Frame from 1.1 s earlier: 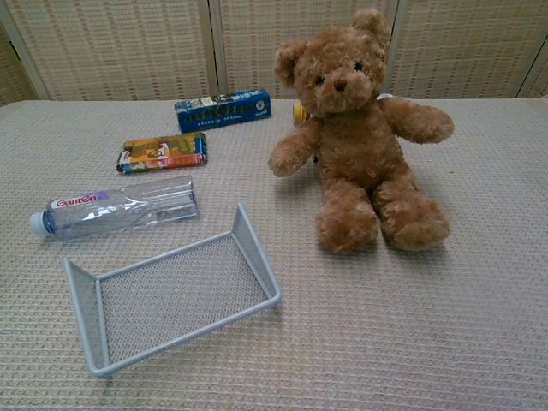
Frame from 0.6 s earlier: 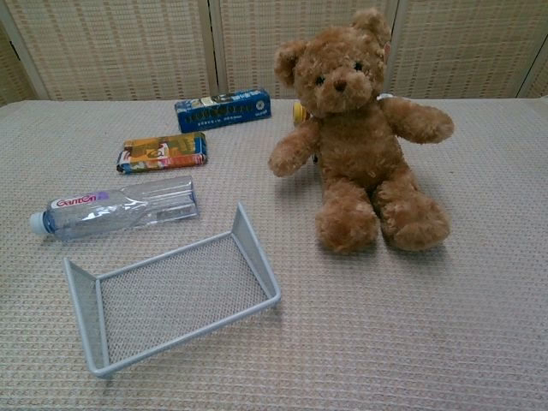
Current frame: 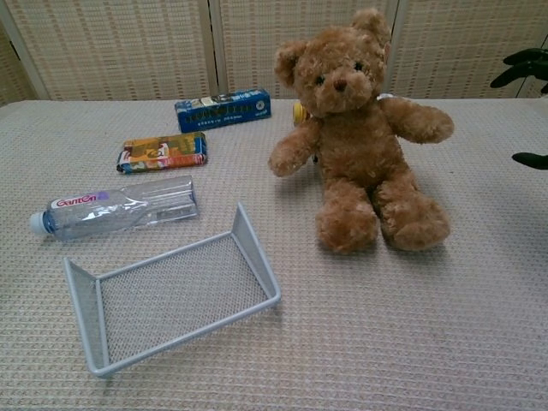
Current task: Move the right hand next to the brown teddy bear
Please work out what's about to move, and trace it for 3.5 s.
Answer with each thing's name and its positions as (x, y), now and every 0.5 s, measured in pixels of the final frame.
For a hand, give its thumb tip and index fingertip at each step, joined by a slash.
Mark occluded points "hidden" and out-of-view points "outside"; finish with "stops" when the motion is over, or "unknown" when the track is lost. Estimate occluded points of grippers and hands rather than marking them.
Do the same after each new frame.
five-fingered robot hand: (514, 157)/(492, 86) (454, 153)/(437, 98) (428, 146)/(419, 104) (422, 142)/(415, 102) (426, 139)/(419, 101) (428, 142)/(423, 104) (433, 132)/(429, 96) (426, 140)/(422, 102)

